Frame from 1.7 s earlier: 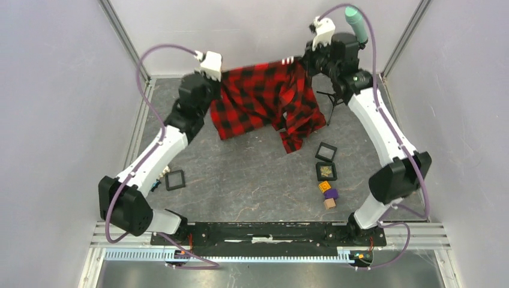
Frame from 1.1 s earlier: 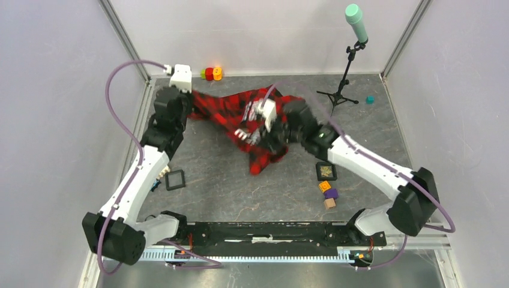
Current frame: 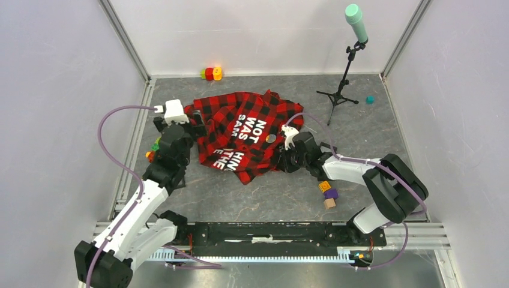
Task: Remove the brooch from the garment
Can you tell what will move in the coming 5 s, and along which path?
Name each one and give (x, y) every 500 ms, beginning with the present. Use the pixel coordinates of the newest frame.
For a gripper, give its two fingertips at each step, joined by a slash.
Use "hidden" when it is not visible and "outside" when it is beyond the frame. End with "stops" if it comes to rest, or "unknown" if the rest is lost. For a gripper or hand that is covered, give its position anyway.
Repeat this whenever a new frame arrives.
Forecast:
red and black plaid shirt: (243, 134) (241, 140) stops
small round brooch: (270, 138) (275, 143) (278, 146) hidden hidden hidden hidden hidden hidden hidden (275, 152)
robot's left gripper: (175, 121)/(199, 116) (213, 127)/(235, 132) (246, 138)/(266, 143) (268, 141)/(285, 147) (270, 147)/(284, 152) (271, 145)/(284, 150) (273, 145)/(283, 148) (270, 142)/(283, 148) (270, 143)/(283, 148) (269, 143)/(282, 148) (271, 147)/(283, 150)
robot's right gripper: (278, 166)/(278, 166) (292, 181)/(298, 177) (297, 157)/(308, 154) (296, 155)/(299, 155) (292, 157)/(292, 157) stops

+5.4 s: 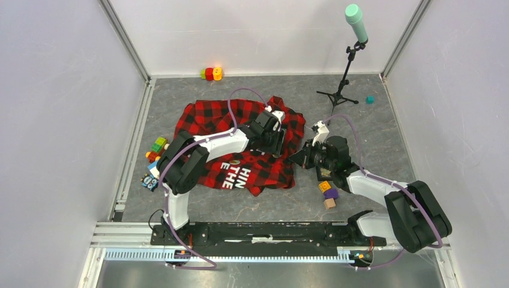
red and black plaid shirt: (239, 144) (239, 145) (238, 146) (237, 148) (235, 149) (232, 147) (231, 148) (231, 152) stops
robot's left gripper: (273, 150)/(283, 152) (273, 152)/(282, 154) (268, 139)/(276, 140) (271, 137)/(276, 136) (269, 137)/(273, 137) (250, 115)/(257, 120) (267, 122)/(269, 128) (268, 126)/(269, 131) (268, 133)/(268, 138) (267, 140)/(267, 144) (265, 137)/(266, 145)
robot's right gripper: (290, 157)/(290, 157) (290, 157)/(290, 157) (287, 159)/(296, 156) (283, 147)/(288, 139) (282, 147)/(286, 135) (277, 145)/(280, 135) (275, 138)/(278, 126) (270, 140)/(273, 127) (270, 145)/(272, 128) (267, 145)/(266, 131) (263, 142)/(263, 142)

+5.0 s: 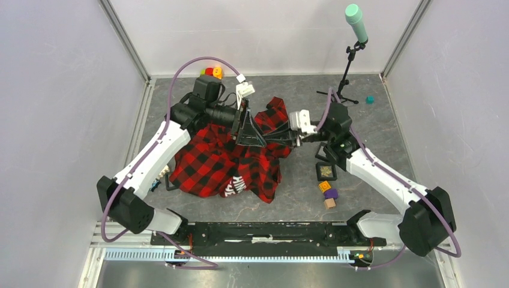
small round brooch: hidden (256, 142) (258, 141) (257, 141) (258, 142) (259, 142) (264, 140) (267, 132) (266, 135) (262, 142) (258, 147)
robot's left gripper: (263, 135)/(266, 144) (251, 129)/(254, 137) (254, 132)/(257, 139) (257, 141)/(257, 142) (256, 141)/(257, 143) (257, 141)/(257, 141) (262, 140)/(262, 140) (263, 132)/(263, 132) (264, 133)/(264, 133) (263, 139)/(264, 140) (258, 145)/(259, 147)
robot's right gripper: (261, 137)/(261, 137) (260, 139)/(260, 139) (258, 140)/(258, 140) (258, 140)/(258, 140) (258, 141)/(258, 141) (262, 147)/(263, 135) (272, 152)/(275, 136) (271, 144)/(272, 135) (267, 136)/(267, 136) (261, 142)/(261, 142) (259, 146)/(259, 146)

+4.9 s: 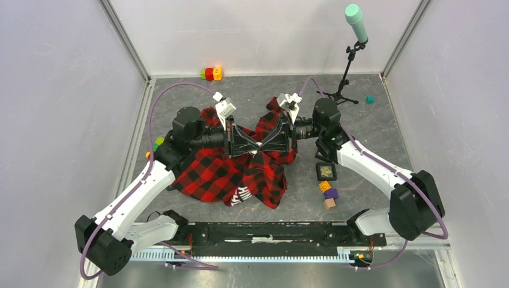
small round brooch: (258, 146) (258, 148) (258, 148) (261, 140) (262, 136) (262, 137) (261, 136) (259, 134) (257, 133) (249, 135) (241, 141)
robot's left gripper: (259, 145)/(259, 147) (256, 148)/(257, 150) (256, 147)/(256, 147) (258, 139)/(258, 139) (258, 135)/(258, 135) (258, 136)/(258, 136) (258, 136)/(258, 136) (257, 135)/(257, 135) (255, 134)/(255, 134) (248, 131)/(248, 131) (241, 138)/(241, 138)
robot's right gripper: (259, 146)/(259, 146) (260, 148)/(260, 148) (263, 147)/(262, 141) (268, 148)/(267, 137) (266, 138)/(266, 134) (264, 138)/(263, 135) (261, 137)/(261, 136) (258, 136)/(258, 136) (255, 141)/(255, 136) (258, 146)/(258, 145) (262, 128)/(262, 128)

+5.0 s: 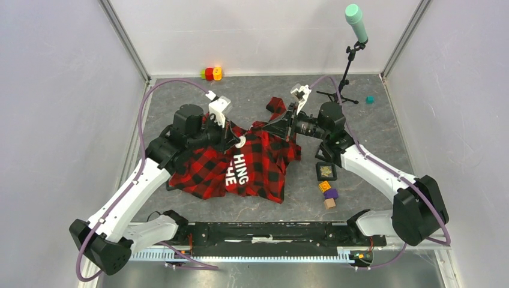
small round brooch: (240, 142) (244, 141) (258, 135) (259, 135) (258, 136) (258, 138) (257, 137) (255, 137) (254, 137) (253, 138) (254, 141)
robot's left gripper: (240, 139)/(240, 139) (242, 139)/(242, 139) (256, 133)/(256, 133) (256, 133)/(256, 133) (255, 134)/(255, 134) (255, 136)/(255, 136) (255, 136)/(255, 136) (254, 135)/(254, 135) (252, 135)/(252, 135) (251, 136)/(251, 136) (251, 140)/(251, 140)
robot's right gripper: (263, 127)/(263, 127) (269, 137)/(281, 125) (269, 152)/(272, 139) (260, 145)/(262, 138) (258, 138)/(258, 135) (258, 138)/(258, 137) stops

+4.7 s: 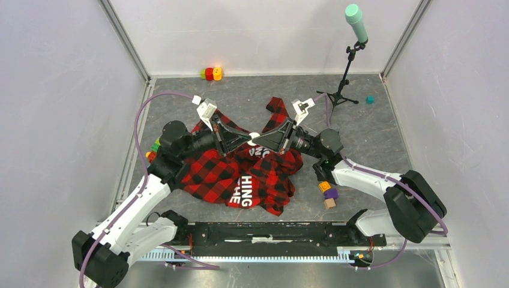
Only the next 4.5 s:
small round brooch: (254, 138) (253, 141) (248, 135) (255, 137) (263, 141) (264, 141) (261, 140) stops
robot's left gripper: (252, 137)/(252, 137) (251, 141)/(251, 141) (248, 137)/(248, 137) (253, 138)/(253, 138) (260, 144)/(260, 144) (261, 143)/(261, 143) (258, 136)/(264, 150) (259, 133)/(268, 152) (262, 136)/(269, 155) (262, 140)/(267, 152)
robot's right gripper: (254, 137)/(254, 137) (255, 139)/(256, 137) (267, 130)/(272, 129) (264, 126)/(270, 131) (262, 133)/(266, 135) (262, 134)/(267, 138) (265, 137)/(265, 137) (263, 142)/(263, 142) (261, 141)/(261, 141) (259, 142)/(264, 142)

